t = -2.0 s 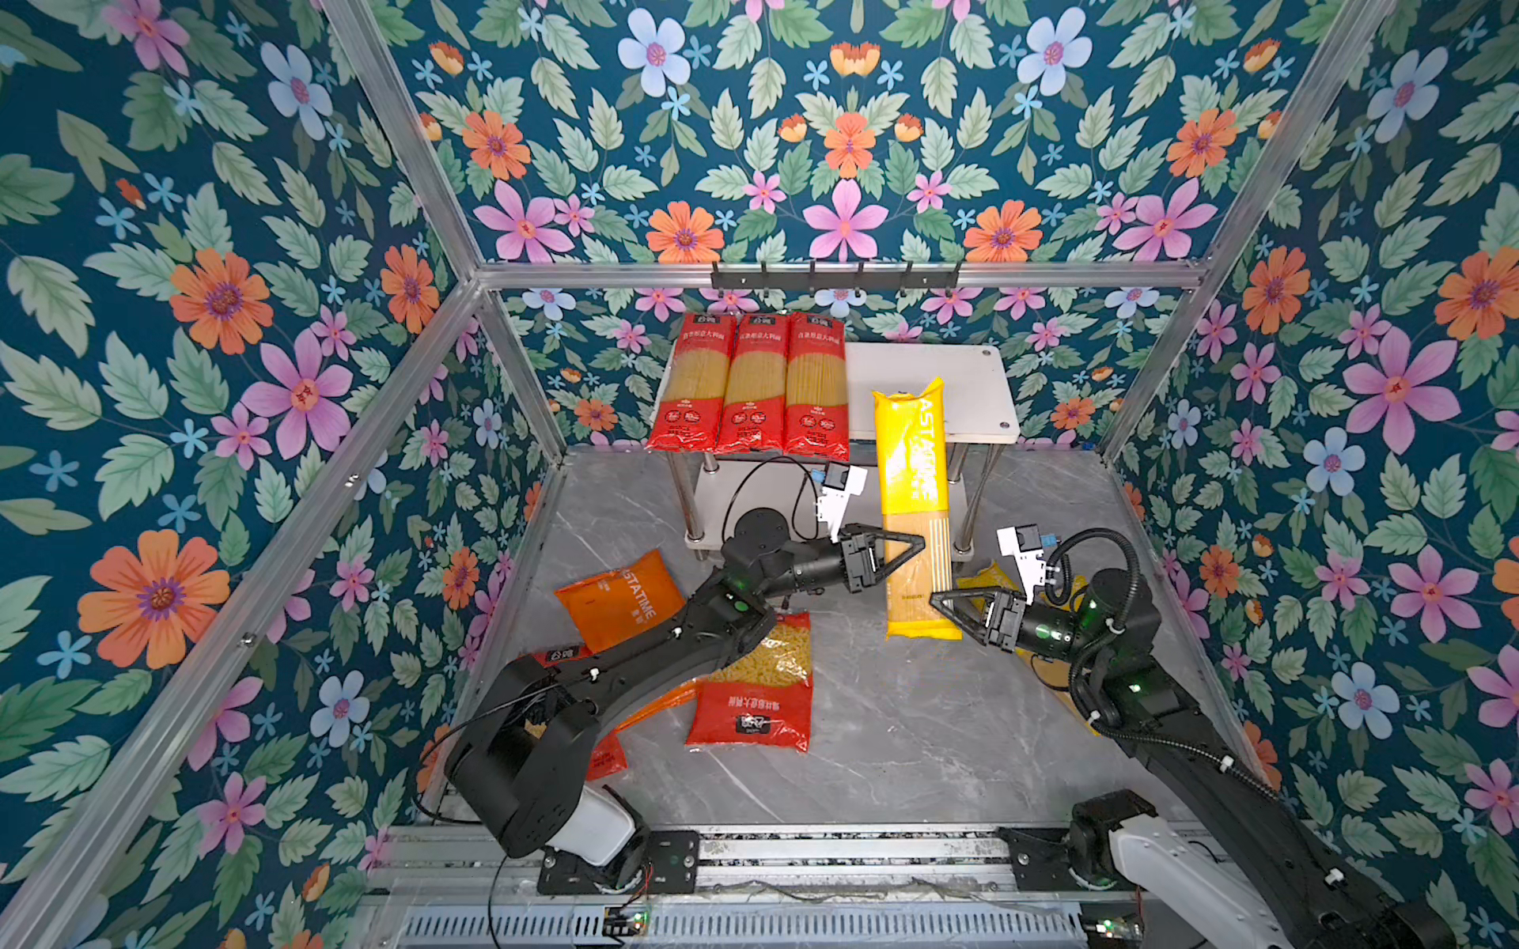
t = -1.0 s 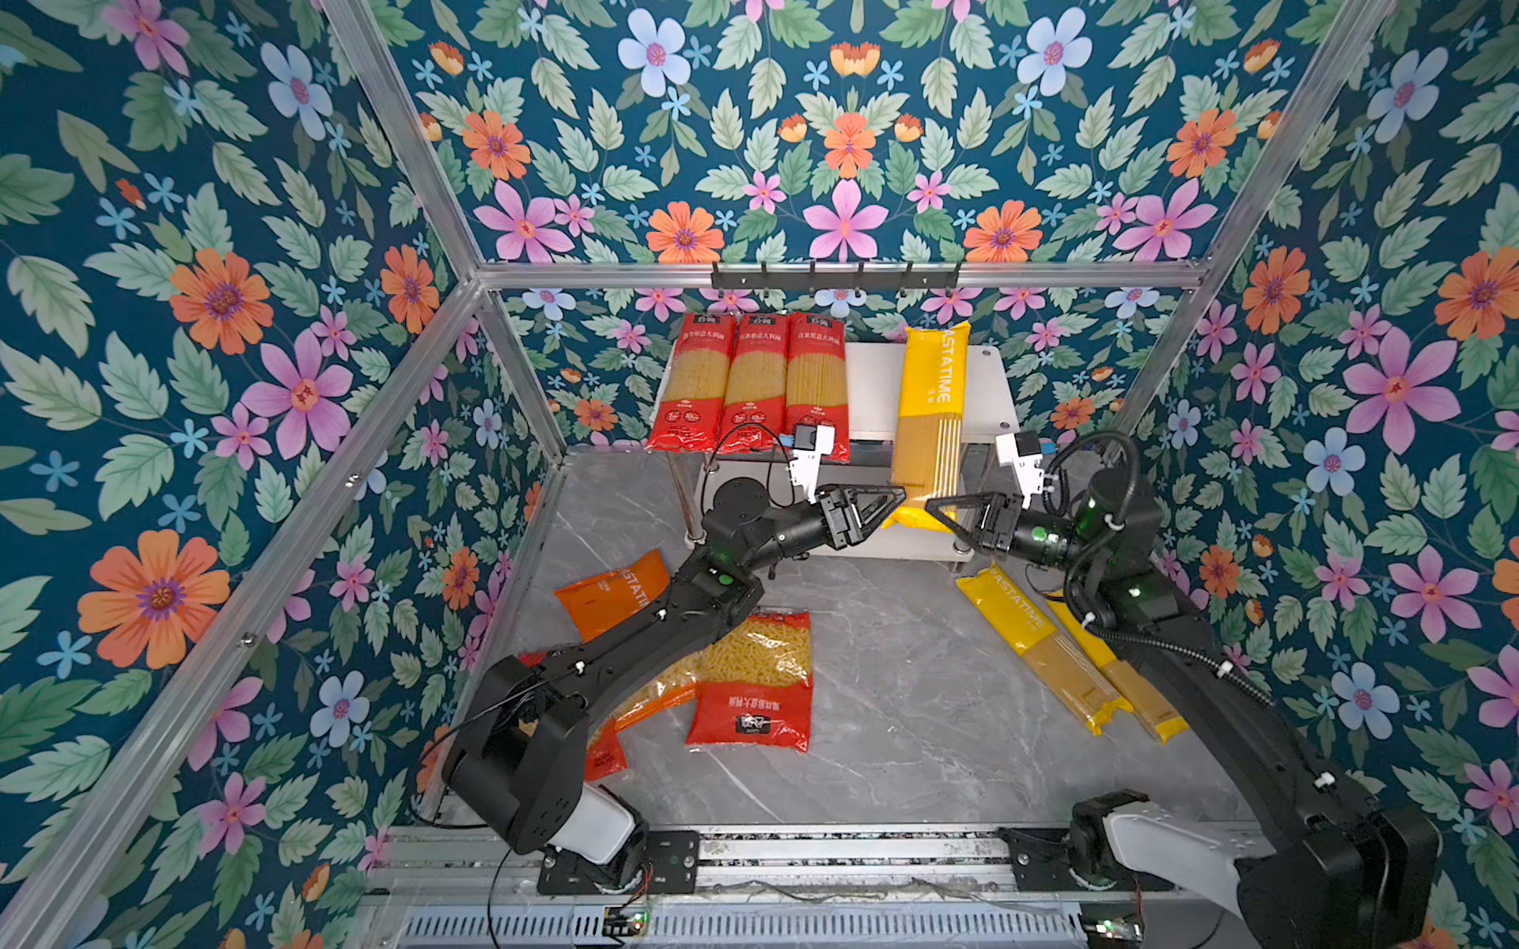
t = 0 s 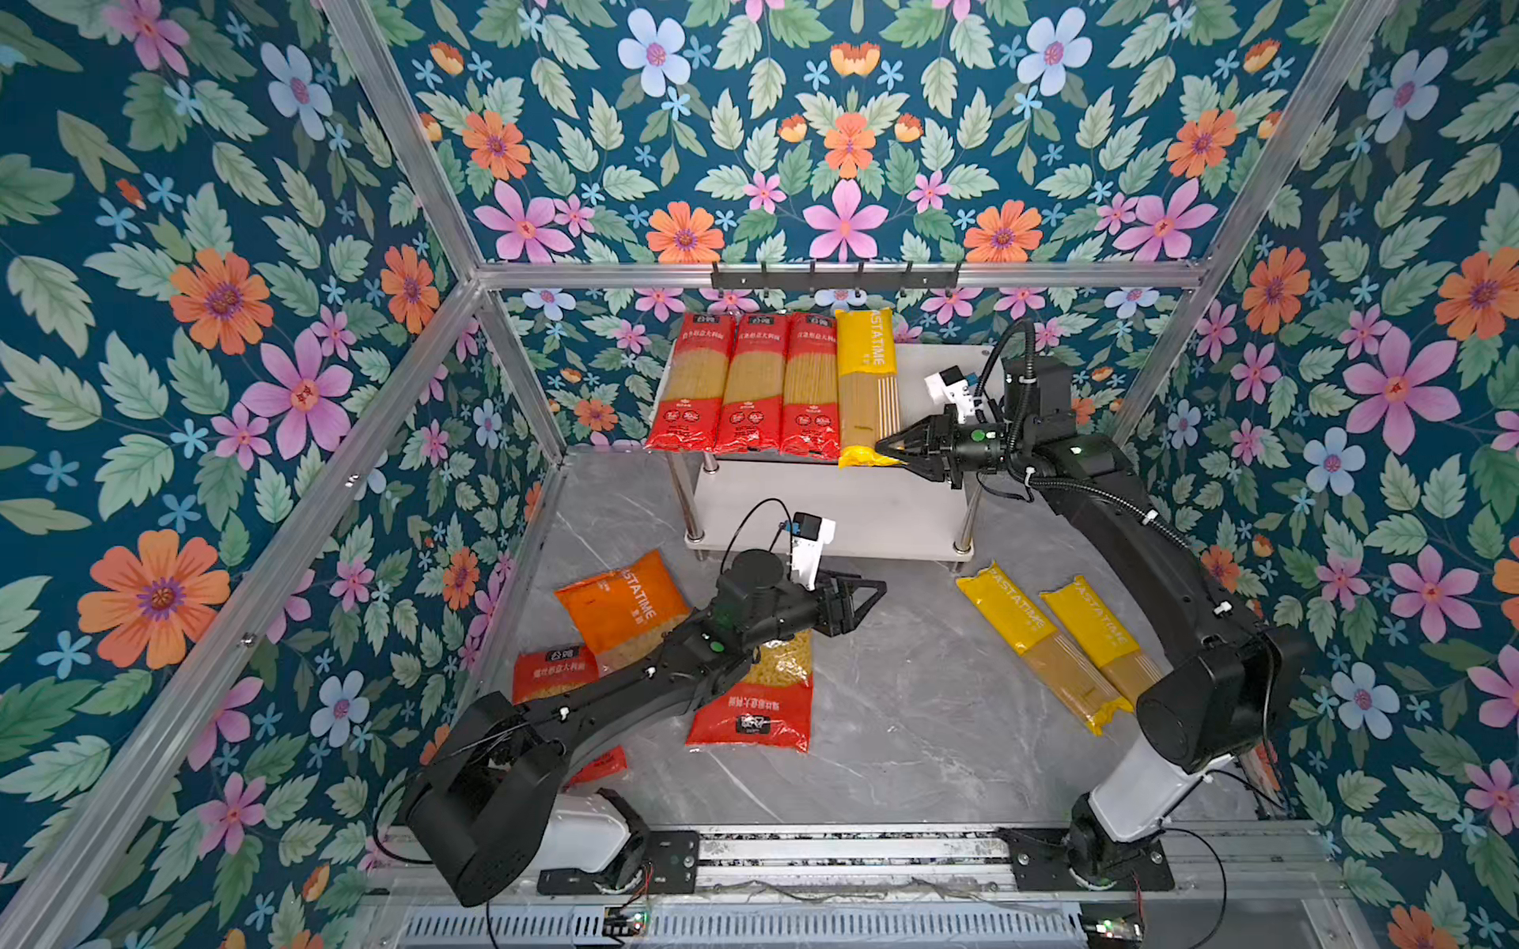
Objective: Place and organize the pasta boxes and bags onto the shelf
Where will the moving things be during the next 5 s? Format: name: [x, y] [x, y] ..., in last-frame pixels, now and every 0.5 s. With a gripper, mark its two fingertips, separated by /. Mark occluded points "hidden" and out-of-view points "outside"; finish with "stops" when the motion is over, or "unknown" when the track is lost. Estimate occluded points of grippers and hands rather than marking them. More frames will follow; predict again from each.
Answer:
yellow spaghetti bag: [1042, 645] [1042, 645] [1042, 645] [1042, 645] [991, 666] [959, 679] [959, 679] [947, 686] [946, 675] [906, 633] [884, 592]
robot's left gripper: [863, 580]/[885, 587] [877, 587]/[901, 596] [924, 629]/[948, 644] [921, 647]/[948, 655] [913, 639]/[940, 646] [900, 636]/[927, 640] [922, 657]/[948, 663] [923, 670]/[939, 673] [886, 643]/[912, 654] [854, 595]/[882, 620] [861, 588]/[878, 610]
robot's right gripper: [878, 447]/[880, 450] [896, 450]/[905, 472] [974, 562]/[989, 586] [1039, 606]/[1069, 632] [993, 633]/[1020, 656] [969, 648]/[996, 674] [975, 635]/[991, 657] [964, 650]/[967, 654] [962, 636]/[963, 637] [907, 601]/[908, 601] [896, 565]/[896, 564]

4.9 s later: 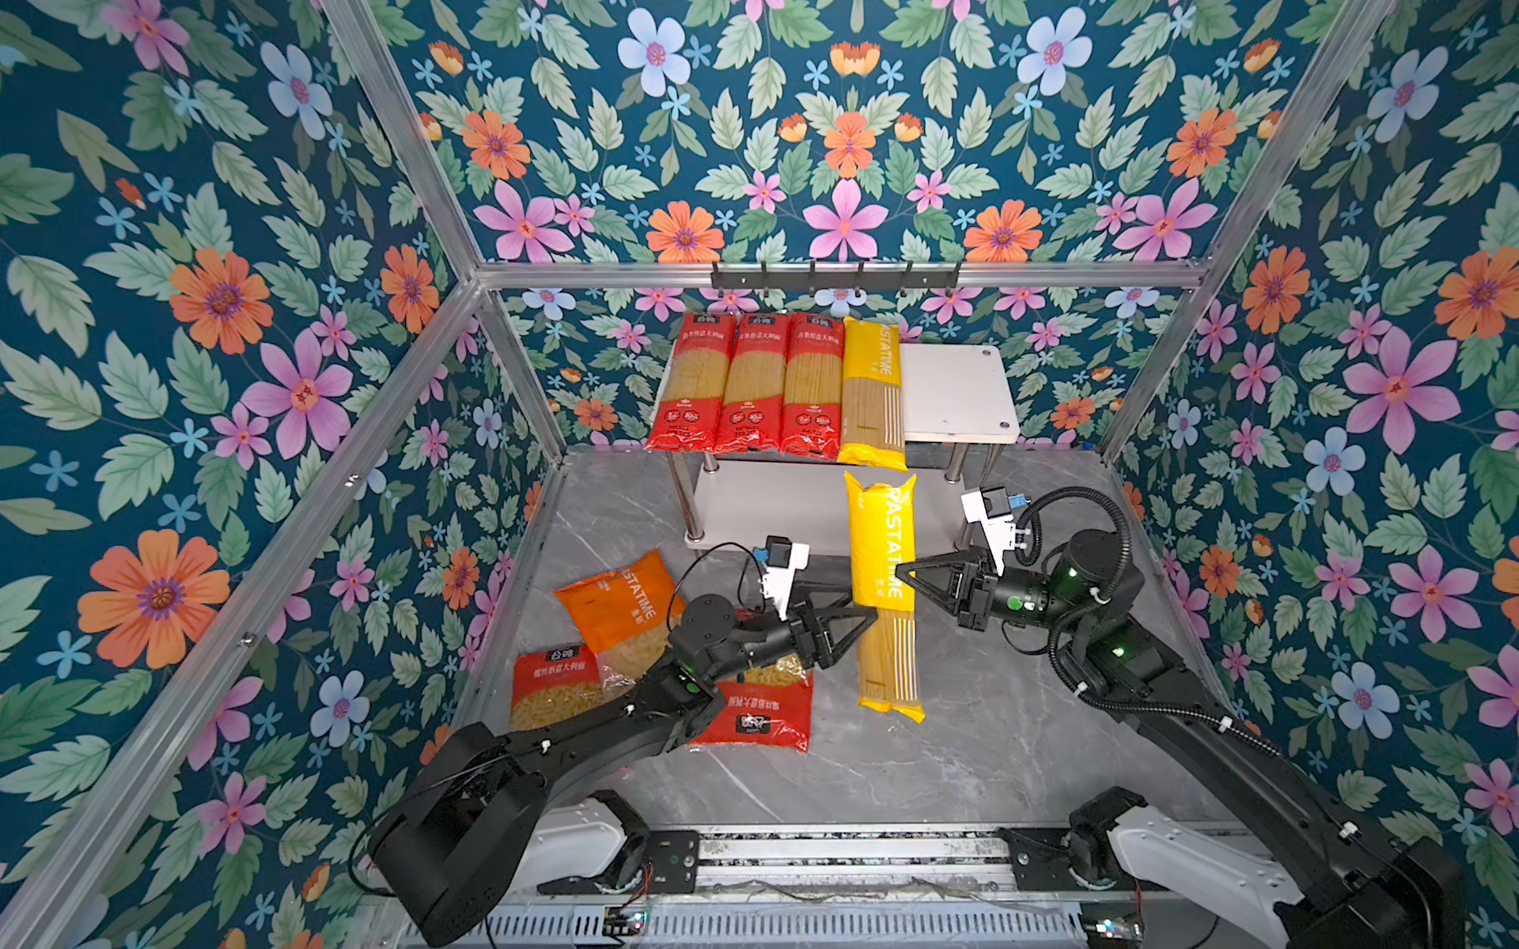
yellow spaghetti bag: [885, 595] [880, 579] [893, 539] [917, 499] [933, 473] [950, 408] [940, 390] [933, 388] [937, 394] stops
robot's left gripper: [857, 591]/[876, 613] [878, 579]/[884, 595] [889, 565]/[894, 572] [922, 500]/[927, 501] [933, 478]/[943, 478] [888, 495]/[910, 498] [885, 587]/[910, 592] [914, 590]/[939, 596] [929, 591]/[954, 598] [936, 611]/[966, 626] [913, 618]/[944, 637]
robot's right gripper: [897, 568]/[898, 567] [891, 550]/[890, 549] [916, 562]/[917, 551] [928, 604]/[932, 597] [935, 574]/[935, 574] [960, 482]/[961, 486] [938, 454]/[939, 461] [934, 444]/[934, 452] [957, 456]/[959, 477] [1026, 568]/[1036, 595] [1115, 606]/[1137, 639]

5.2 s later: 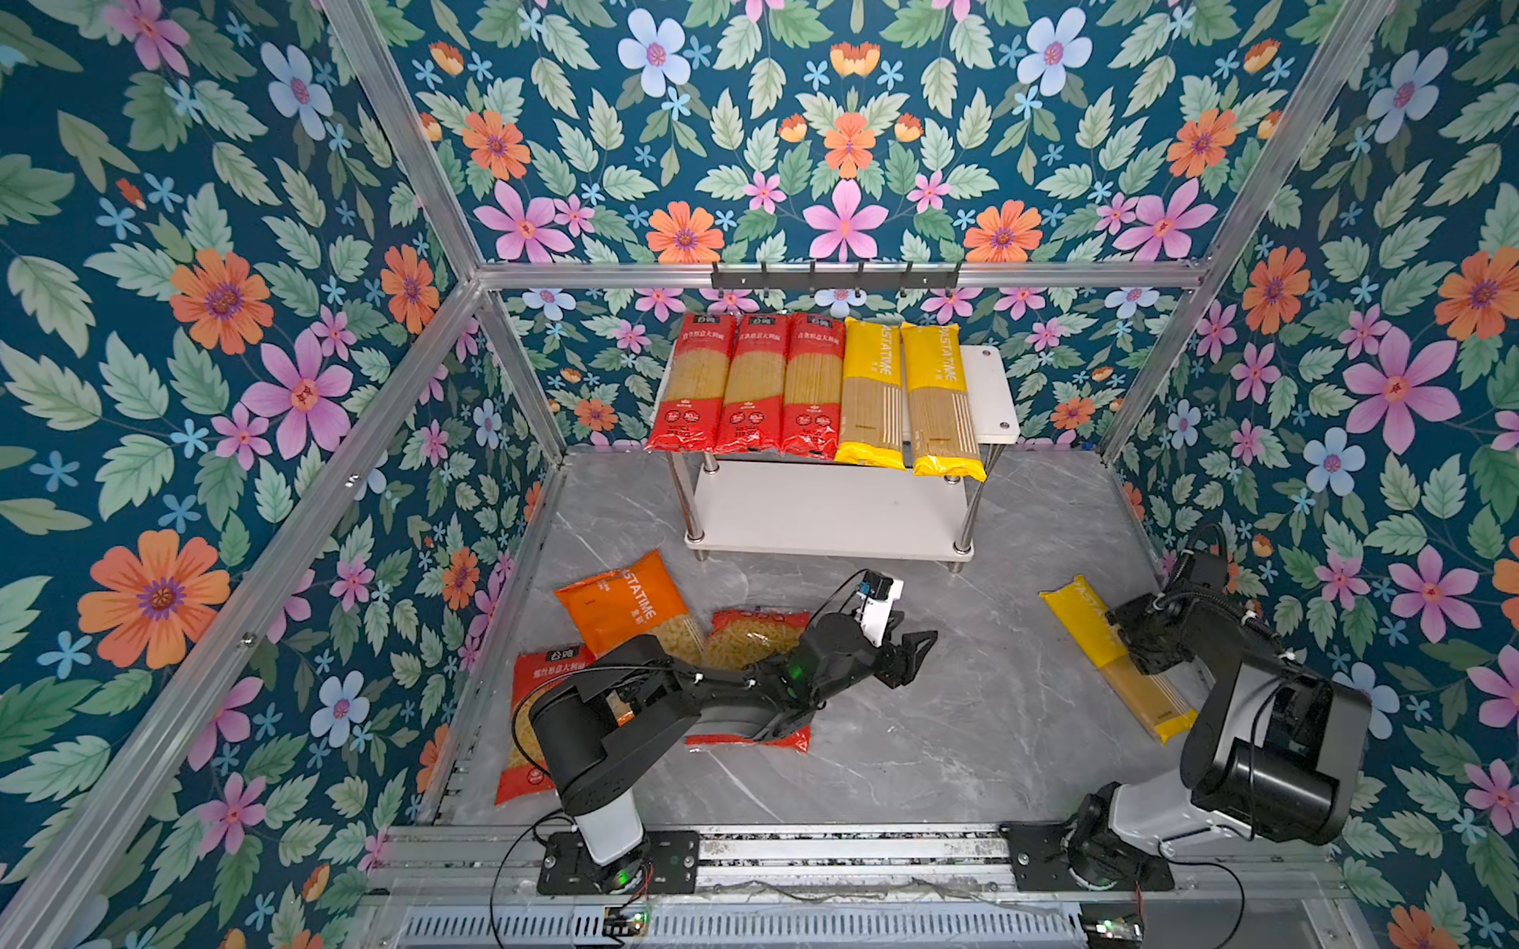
yellow spaghetti bag: [1118, 657] [1035, 650] [995, 665] [940, 681] [937, 683] [934, 685] [930, 685] [930, 684] [926, 674] [929, 636] [926, 614]
robot's left gripper: [904, 616]/[935, 635] [897, 619]/[928, 636] [925, 642]/[954, 650] [892, 661]/[922, 663] [903, 666]/[929, 667] [912, 670]/[928, 670] [902, 678]/[918, 678] [906, 671]/[918, 671] [891, 666]/[906, 667] [878, 648]/[903, 659] [922, 634]/[929, 643]
robot's right gripper: [1113, 623]/[1133, 654] [1022, 620]/[1040, 647] [1035, 633]/[1057, 664] [957, 666]/[981, 692] [970, 638]/[991, 665] [949, 639]/[960, 653] [952, 638]/[954, 640] [925, 639]/[940, 652] [926, 640]/[928, 641] [942, 602]/[942, 601] [943, 577]/[943, 576]

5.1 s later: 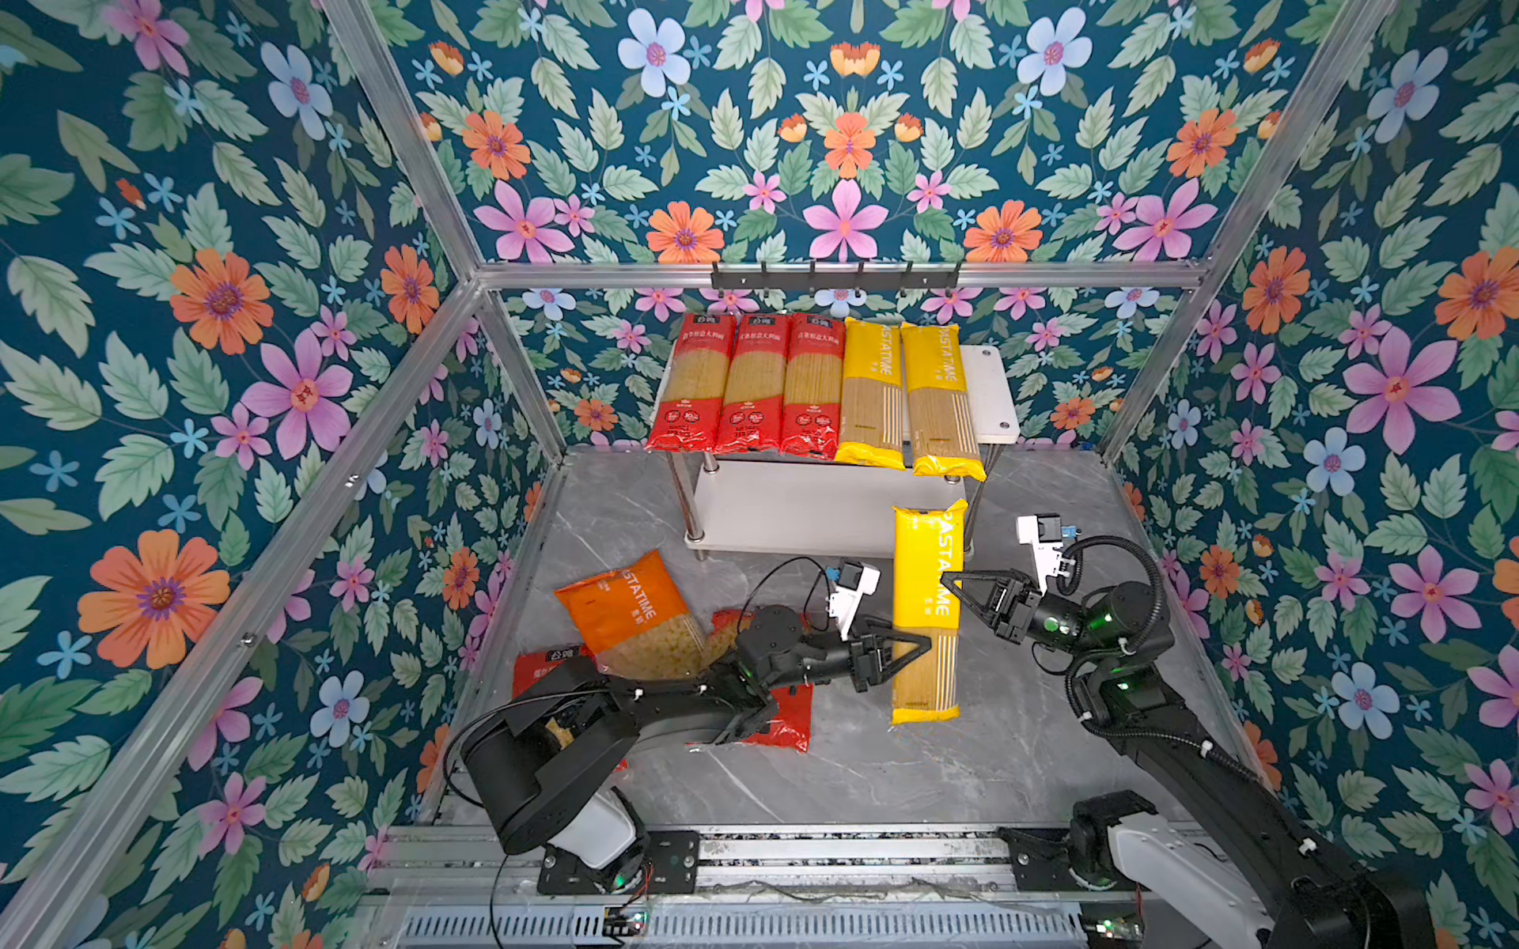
yellow spaghetti bag: [926, 612] [919, 622] [926, 552] [941, 516] [972, 461] [1017, 394] [1010, 384] [983, 391] stops
robot's left gripper: [923, 634]/[929, 641] [916, 647]/[921, 651] [925, 563]/[931, 567] [953, 541]/[959, 545] [937, 504]/[954, 513] [892, 595]/[912, 606] [901, 624]/[922, 635] [902, 621]/[923, 634] [900, 620]/[922, 633] [882, 620]/[905, 633] [764, 615]/[795, 612]
robot's right gripper: [943, 575]/[943, 575] [939, 596]/[942, 591] [942, 609]/[941, 599] [937, 604]/[936, 594] [948, 569]/[948, 568] [1026, 444]/[1028, 452] [1010, 444]/[1013, 455] [975, 443]/[977, 453] [986, 431]/[986, 443] [994, 434]/[994, 463] [951, 577]/[958, 600]

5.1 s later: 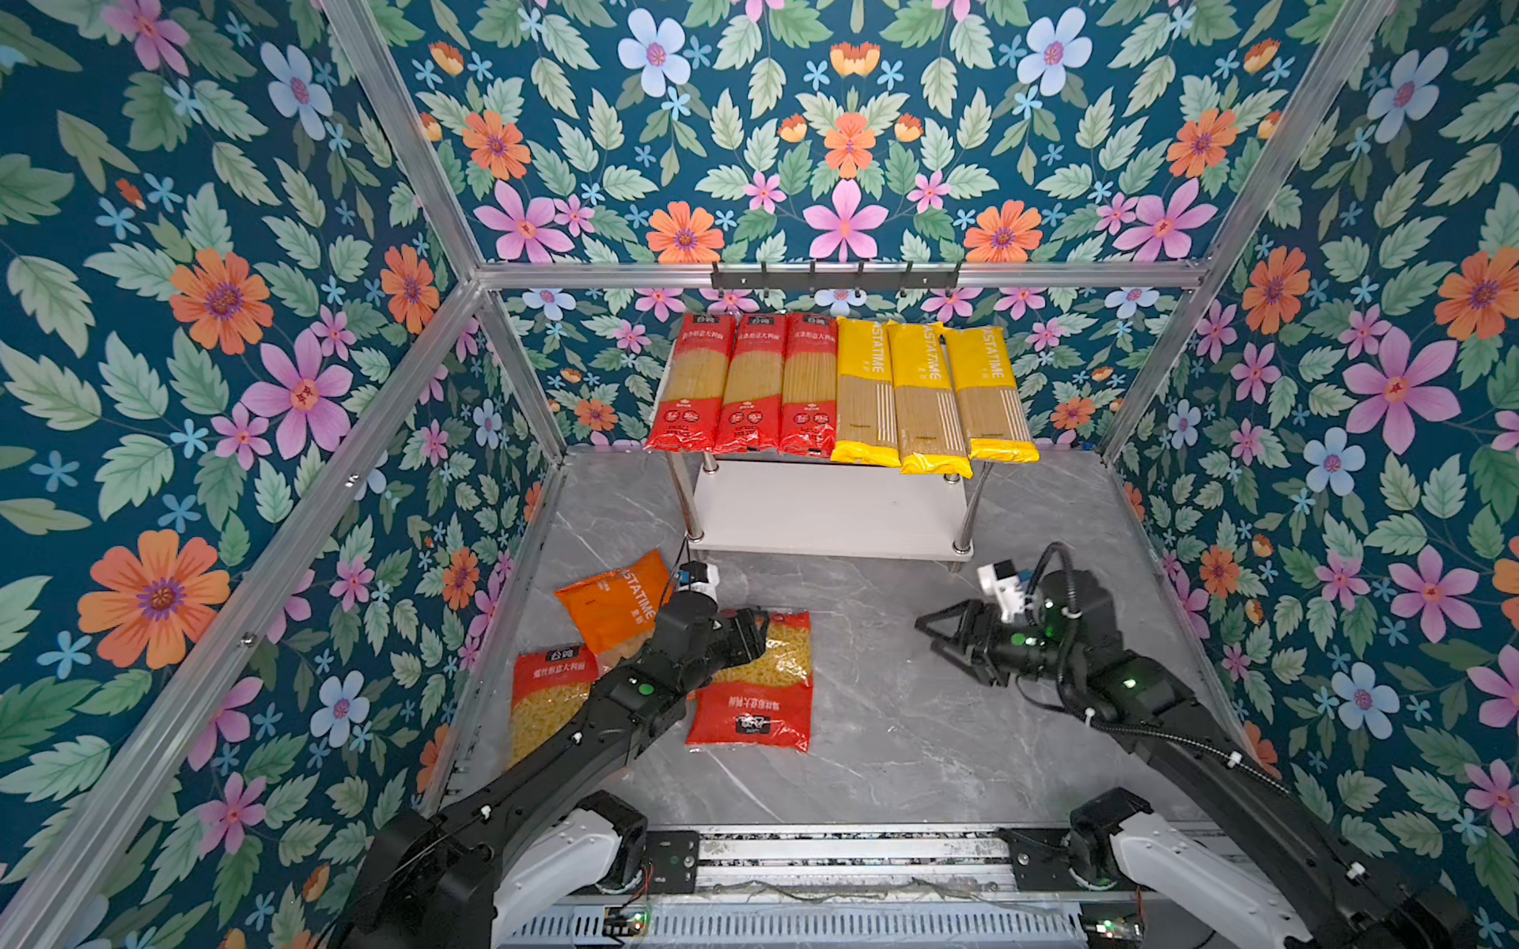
red short pasta bag: [755, 679] [756, 679] [787, 679] [859, 682] [885, 682] [863, 672] [851, 660] [848, 658] [850, 652] [850, 654] [850, 672]
robot's left gripper: [737, 626]/[769, 618] [692, 678]/[731, 664] [725, 685]/[758, 673] [830, 676]/[864, 673] [788, 665]/[824, 662] [756, 651]/[794, 647] [823, 724]/[860, 732] [812, 725]/[849, 727] [781, 678]/[816, 673] [802, 711]/[839, 709] [782, 700]/[816, 691]
robot's right gripper: [917, 621]/[931, 642] [818, 674]/[847, 683] [809, 684]/[820, 689] [924, 680]/[938, 689] [937, 730]/[964, 743] [815, 710]/[839, 718] [907, 655]/[934, 667] [883, 709]/[907, 716] [893, 678]/[919, 686] [879, 605]/[903, 614] [867, 642]/[889, 650]

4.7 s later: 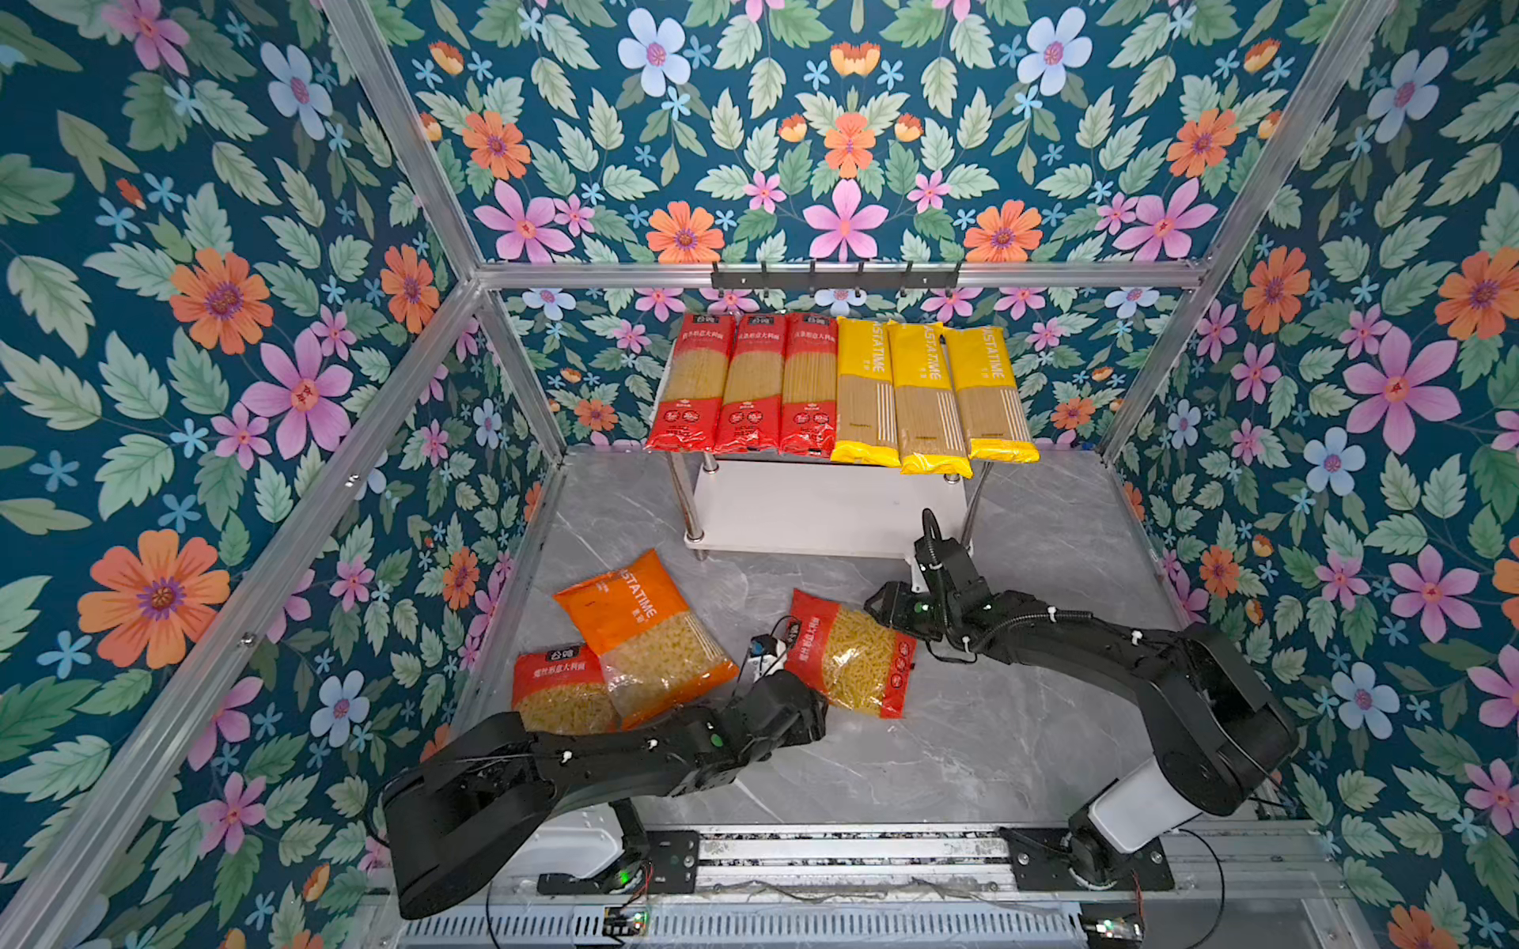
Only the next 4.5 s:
red short pasta bag: [850, 655] [850, 686] [852, 695] [852, 695] [849, 690] [837, 673] [801, 600] [780, 533] [774, 508] [769, 517]
robot's left gripper: [789, 711]/[826, 706] [785, 681]/[819, 673] [778, 683]/[814, 679] [791, 709]/[823, 702] [807, 706]/[825, 702] [809, 681]/[813, 681] [778, 614]/[782, 614] [747, 526]/[751, 526] [737, 508]/[745, 509] [719, 523]/[743, 522]
robot's right gripper: [867, 606]/[889, 615] [871, 695]/[893, 701] [918, 700]/[944, 714] [892, 687]/[918, 699] [875, 692]/[884, 695] [867, 674]/[869, 675] [836, 607]/[837, 608] [805, 517]/[807, 517] [801, 509]/[811, 513] [801, 540]/[814, 548]

